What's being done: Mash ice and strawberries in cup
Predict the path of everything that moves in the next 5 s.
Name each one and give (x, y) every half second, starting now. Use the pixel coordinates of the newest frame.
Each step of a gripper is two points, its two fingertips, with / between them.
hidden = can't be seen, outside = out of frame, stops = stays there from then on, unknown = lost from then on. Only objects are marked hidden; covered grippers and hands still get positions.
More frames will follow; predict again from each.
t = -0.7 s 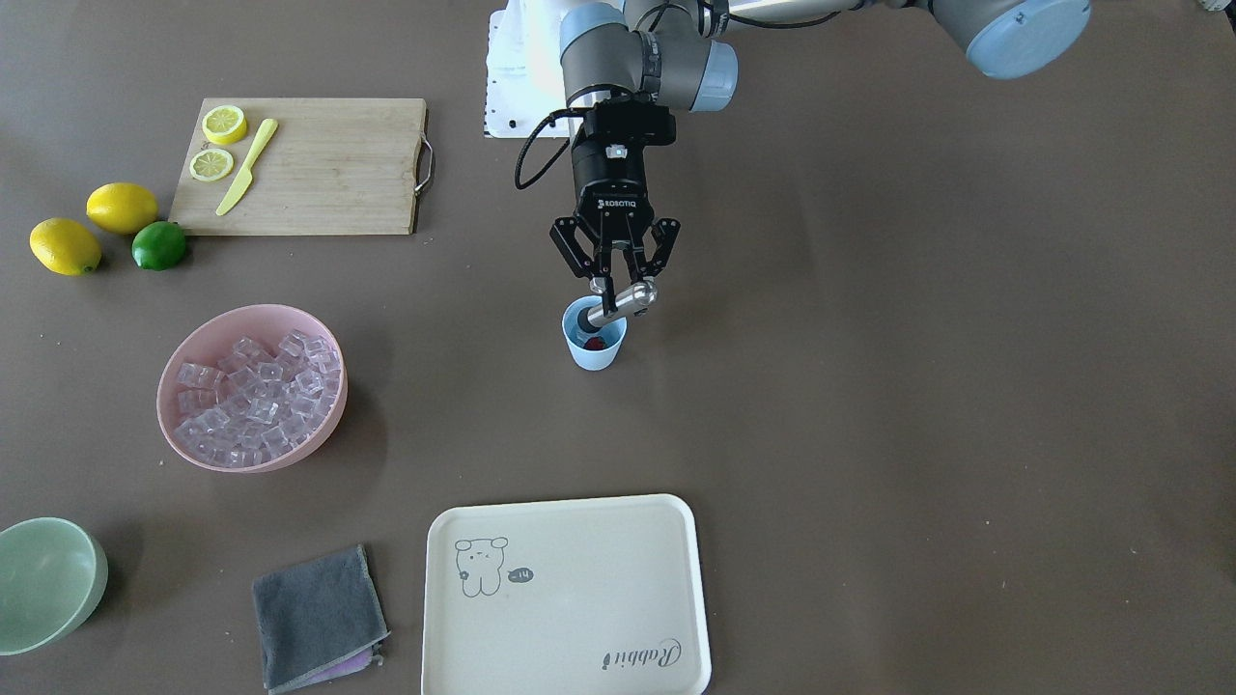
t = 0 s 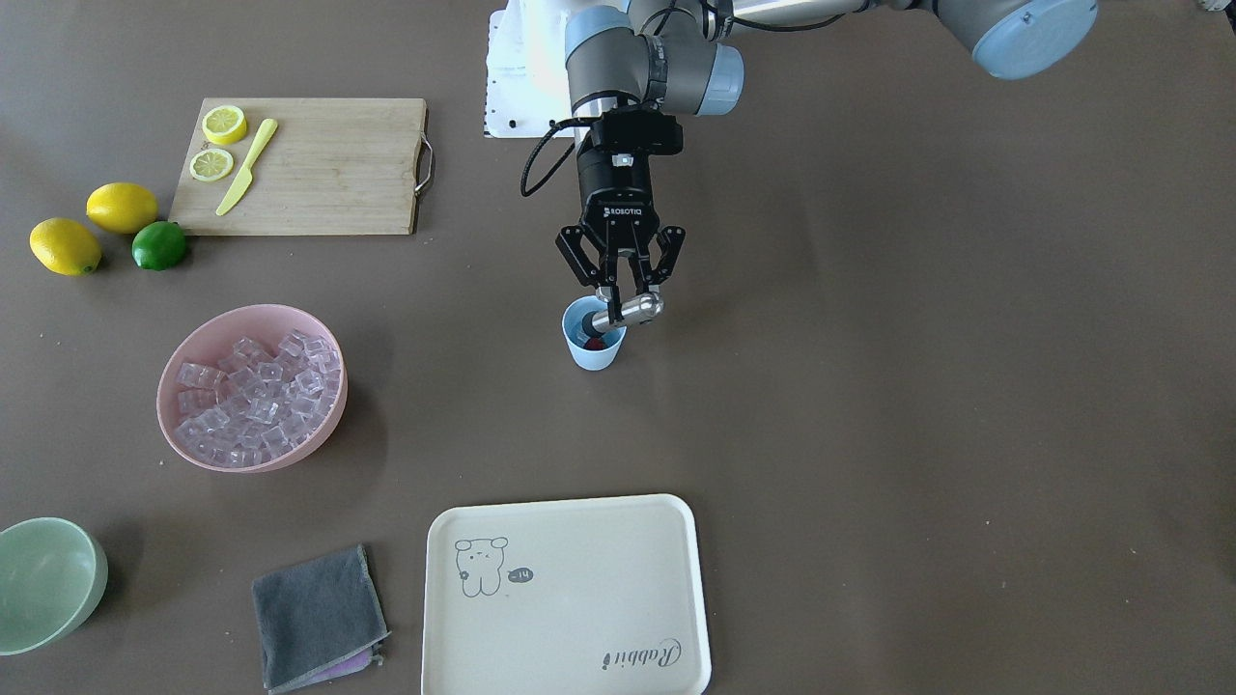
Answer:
steel muddler with black tip: (624, 317) (625, 306) (627, 296) (726, 325) (898, 383) (1044, 349) (1051, 370) (1034, 384) (1024, 384) stops
robot's left gripper: (643, 324)/(618, 325) (645, 331)/(621, 333) (635, 311)/(610, 311) (729, 366)/(700, 366) (949, 409)/(927, 411) (1073, 366)/(1050, 366) (1077, 408)/(1056, 405) (1034, 412)/(1013, 409) (1097, 409)/(1036, 401) outside outside

